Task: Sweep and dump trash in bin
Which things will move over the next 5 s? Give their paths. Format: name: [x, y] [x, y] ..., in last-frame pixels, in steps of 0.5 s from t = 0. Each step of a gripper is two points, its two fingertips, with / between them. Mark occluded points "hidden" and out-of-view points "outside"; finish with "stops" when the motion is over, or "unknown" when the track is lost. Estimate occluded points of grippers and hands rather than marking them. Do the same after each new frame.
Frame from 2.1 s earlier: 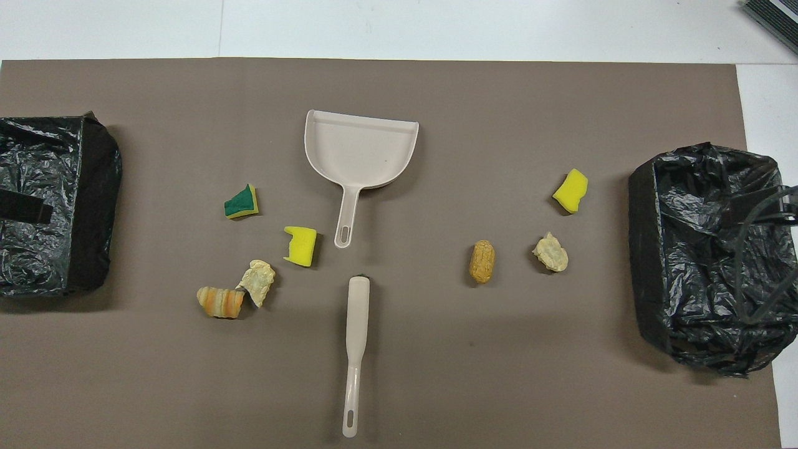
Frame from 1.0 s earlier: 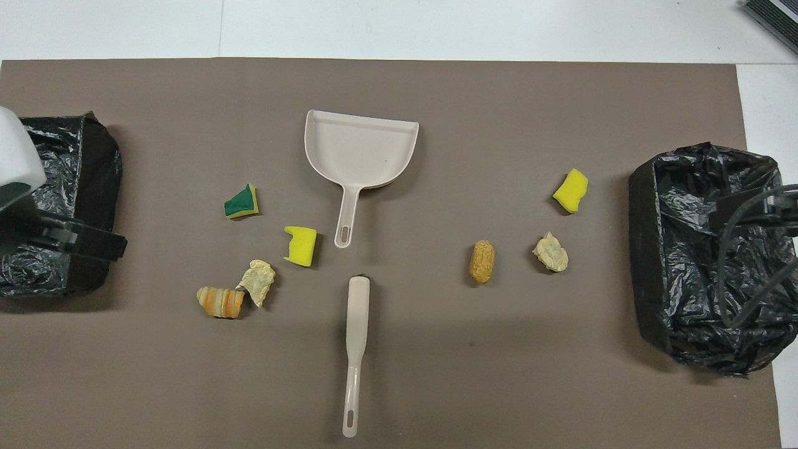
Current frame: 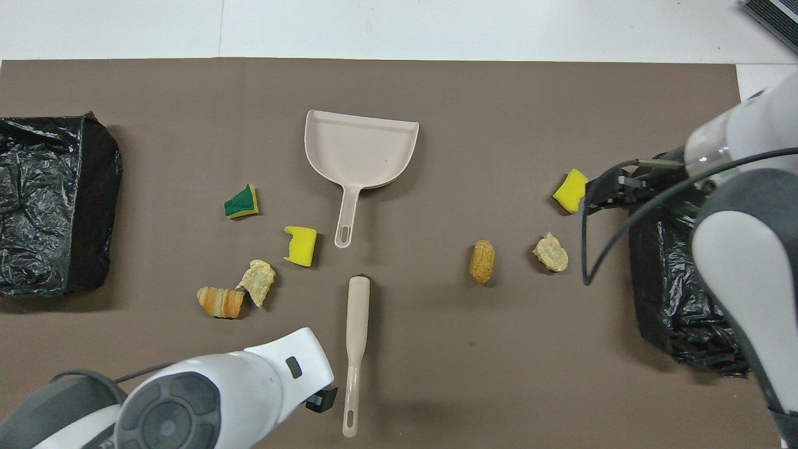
beige dustpan: [359, 162] [359, 162] [359, 162] [359, 162] [360, 162] [377, 162] [387, 155] [400, 161] [407, 210] [407, 244] [418, 253]
beige hand brush: [355, 353] [355, 353] [355, 353] [355, 353] [355, 353] [338, 343] [269, 291] [205, 221] [165, 181] [183, 203] [213, 231]
robot's left gripper: [315, 382]/[259, 365] [369, 409]/[318, 395] [377, 397]/[333, 387] [368, 387]/[343, 382] [363, 387]/[343, 383] [344, 379]/[330, 375] [264, 324]/[250, 320] [193, 255]/[179, 250] [156, 216]/[142, 211] [174, 237]/[162, 233] [207, 263]/[195, 259]
robot's right gripper: [655, 215]/[594, 208] [513, 212]/[461, 197] [437, 234]/[390, 218] [390, 231]/[346, 216] [381, 222]/[341, 211] [369, 221]/[353, 218] [396, 203]/[380, 202] [450, 209]/[435, 217] [473, 223]/[466, 238] [479, 239]/[477, 255] [487, 243]/[486, 260]

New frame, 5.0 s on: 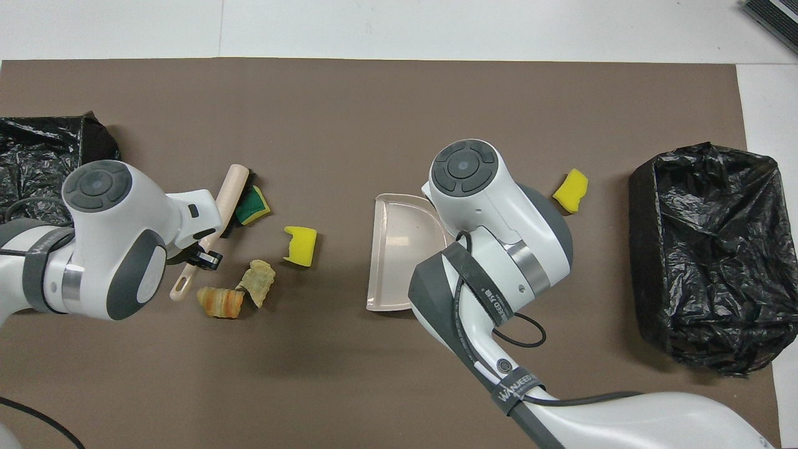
beige hand brush: [212, 231] [269, 253] [323, 277] [351, 288] [296, 289] [199, 309] [152, 338] [200, 319] [263, 308] [327, 302] [374, 305]
green and yellow sponge piece: [252, 206] [302, 219] [351, 236] [384, 259] [362, 269] [357, 271] [357, 271] [357, 271] [357, 271] [384, 263] [420, 249]
notched yellow sponge piece: [299, 246] [314, 255] [350, 276] hidden [404, 273] [400, 277] [400, 277] [400, 277] [402, 279] [419, 276] [437, 267]
orange striped croissant piece: [221, 302] [221, 302] hidden hidden hidden [221, 302] [221, 302] [229, 301] [292, 294] [348, 295] [399, 299]
large pale bread chunk: [257, 282] hidden hidden [257, 282] hidden [257, 282] [257, 282] [261, 280] [302, 263] [351, 247] [393, 239]
robot's left gripper: [206, 263]/[194, 258] [269, 284]/[256, 281] [326, 309]/[313, 306] [372, 316]/[358, 314] [297, 327]/[282, 327] [198, 336]/[181, 340] [168, 370]/[153, 377] [221, 346]/[208, 352] [287, 329]/[274, 333] [344, 332]/[332, 333] [397, 340]/[383, 340]

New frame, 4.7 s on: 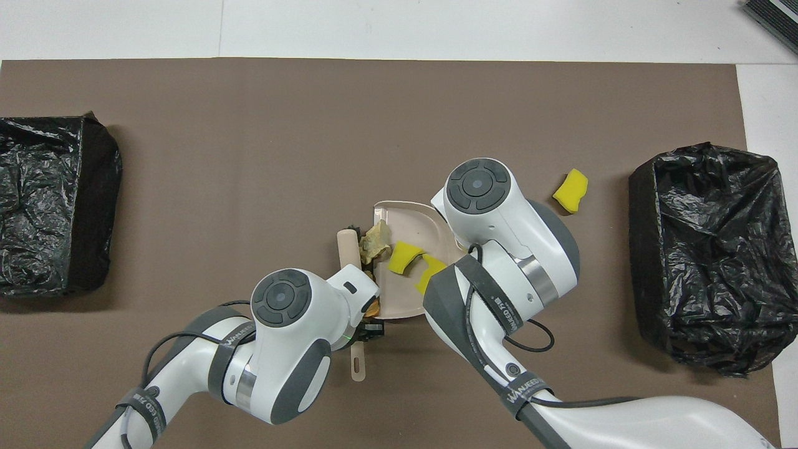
beige dustpan: [420, 259] [430, 259] [447, 242] [534, 219] [651, 222] [756, 230] [781, 254] [785, 253] [775, 236] [699, 195] [599, 170]
beige hand brush: [353, 302] [388, 307] [354, 330] [321, 351] [347, 382] [374, 408] stops
green and yellow sponge piece: [404, 257] [431, 245] [452, 223] [530, 201] [649, 205] [759, 215] [778, 235] [692, 221] [692, 221] hidden hidden
notched yellow sponge piece: [431, 273] [440, 263] [460, 247] [545, 225] [667, 231] [772, 238] hidden [713, 245] [716, 261] stops
orange striped croissant piece: [368, 299] [419, 298] [433, 274] [517, 256] [632, 259] [738, 267] [764, 280] [670, 227] [670, 227] hidden hidden
large pale bread chunk: [374, 242] [404, 237] [423, 215] [499, 195] [618, 197] [727, 205] [747, 235] [682, 274] stops
robot's left gripper: [365, 334]/[352, 335] [402, 340]/[389, 340] [369, 366]/[354, 367] [329, 385]/[314, 386] [372, 431]/[358, 430] outside outside [400, 443]/[362, 444] [355, 352]/[304, 353] [249, 275]/[192, 271] [146, 250]/[79, 239]
robot's right gripper: [492, 249]/[492, 265] [501, 252]/[501, 268] [525, 237]/[524, 254] [613, 205]/[614, 223] [770, 208]/[771, 226] outside outside outside outside outside [662, 227]/[644, 237]

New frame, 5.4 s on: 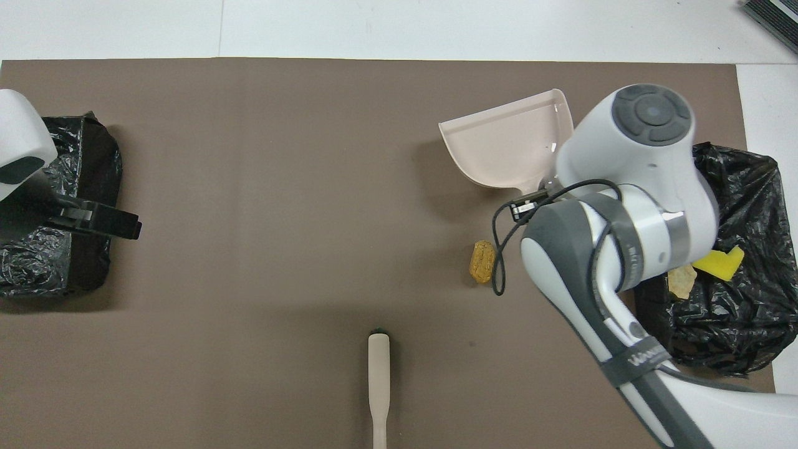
beige dustpan: [514, 148] [431, 154] [379, 161] stops
robot's left gripper: [132, 230]/[64, 218] [114, 209]/[45, 200] [97, 208]/[27, 199] [102, 209]/[32, 200] [105, 209]/[35, 200] [103, 209]/[33, 200] [115, 211]/[45, 199] [136, 211]/[68, 197] [172, 202]/[107, 186] [289, 221]/[234, 205] [363, 225]/[314, 214]
robot's right gripper: [551, 215]/[533, 219] [440, 217]/[423, 218] [384, 220]/[369, 220] [390, 215]/[363, 213] [403, 209]/[355, 204] [399, 276]/[347, 274] [398, 360]/[347, 352] [402, 422]/[352, 415] [400, 440]/[358, 437] [389, 445]/[374, 444] [391, 445]/[378, 445]

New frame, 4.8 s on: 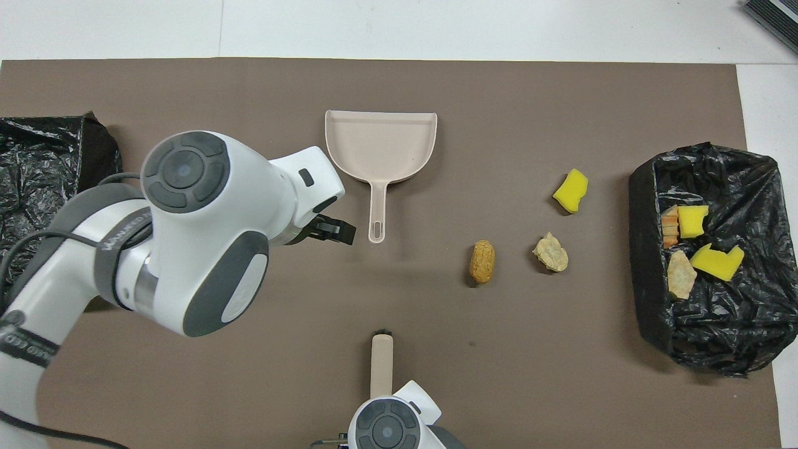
beige dustpan: [380, 161] [380, 161] [380, 161] [376, 158] [346, 191] [344, 239] [369, 273] [385, 290] [377, 287] [375, 278] [372, 268]
beige hand brush: [380, 407] [415, 406] [509, 365] [591, 296] [610, 243] [596, 227] [555, 238] [498, 259] [435, 279] [440, 275] [530, 272]
brown oval nugget: [481, 262] [481, 262] [481, 262] [481, 262] [481, 262] [481, 262] [481, 262] [460, 268] [411, 285] [403, 287] [401, 279]
small yellow sponge piece: [570, 191] [570, 191] [570, 191] [570, 191] [570, 191] [562, 194] [530, 205] [472, 223] [401, 243] [377, 241] [368, 232]
robot's left gripper: [341, 232]/[290, 220] [389, 216]/[342, 211] [401, 209]/[364, 207] [374, 205]/[359, 202] [307, 221]/[296, 208] [281, 266]/[277, 250] [316, 307]/[312, 291] [323, 316]/[319, 300] [319, 318]/[315, 302] [318, 311]/[313, 295] [314, 300]/[308, 285]
robot's right gripper: [388, 445]/[375, 445] [422, 446]/[408, 445] [521, 395]/[506, 394] [611, 320]/[596, 322] [647, 256]/[632, 261] [632, 241]/[618, 245] [562, 266]/[549, 269] [511, 286]/[498, 287] [445, 309]/[432, 310] [439, 307]/[427, 308] [540, 298]/[527, 297]

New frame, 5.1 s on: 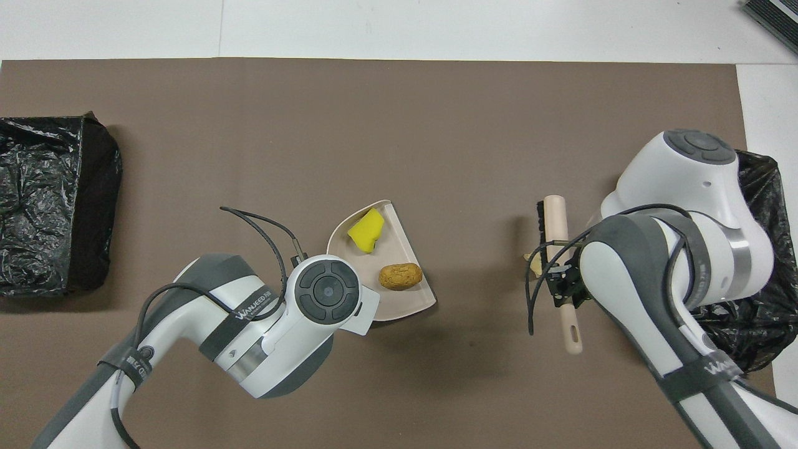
beige dustpan: [370, 266] [369, 266] [369, 266] [369, 266] [369, 263] [371, 259] [360, 245] [324, 229] [208, 206] [89, 183] [27, 172]
beige hand brush: [560, 272] [589, 310] [544, 321] [478, 318] [416, 315] [425, 304] [497, 297] [515, 306] [463, 332] [412, 360] [375, 384]
brown oval nugget: [400, 276] [398, 274] [398, 274] [395, 274] [358, 268] [356, 261] [345, 247] [311, 230] [197, 208] [77, 189] [2, 185]
small pale bread chunk: [545, 261] [545, 261] [508, 264] [452, 270] [385, 276] [390, 274] [375, 261] [343, 248] [229, 229] [108, 211] [26, 205]
small yellow sponge piece: [365, 229] [363, 229] [363, 229] [363, 229] [364, 227] [371, 223] [362, 210] [331, 193] [214, 168] [90, 146] [9, 135]
robot's left gripper: [313, 300]/[307, 285] [311, 300]/[305, 285] [311, 300]/[305, 285] [310, 299]/[304, 284] [312, 297]/[306, 282] [314, 287]/[309, 272] [301, 271]/[297, 255] [258, 253]/[255, 236] [149, 238]/[147, 221] outside outside
robot's right gripper: [569, 301]/[556, 300] [615, 345]/[601, 344] [561, 349]/[548, 349] [484, 345]/[471, 345] [422, 345]/[411, 345] [435, 334]/[424, 333] [512, 326]/[499, 326] [529, 335]/[515, 336] [465, 352]/[451, 352] [425, 393]/[411, 393] [380, 418]/[366, 419]

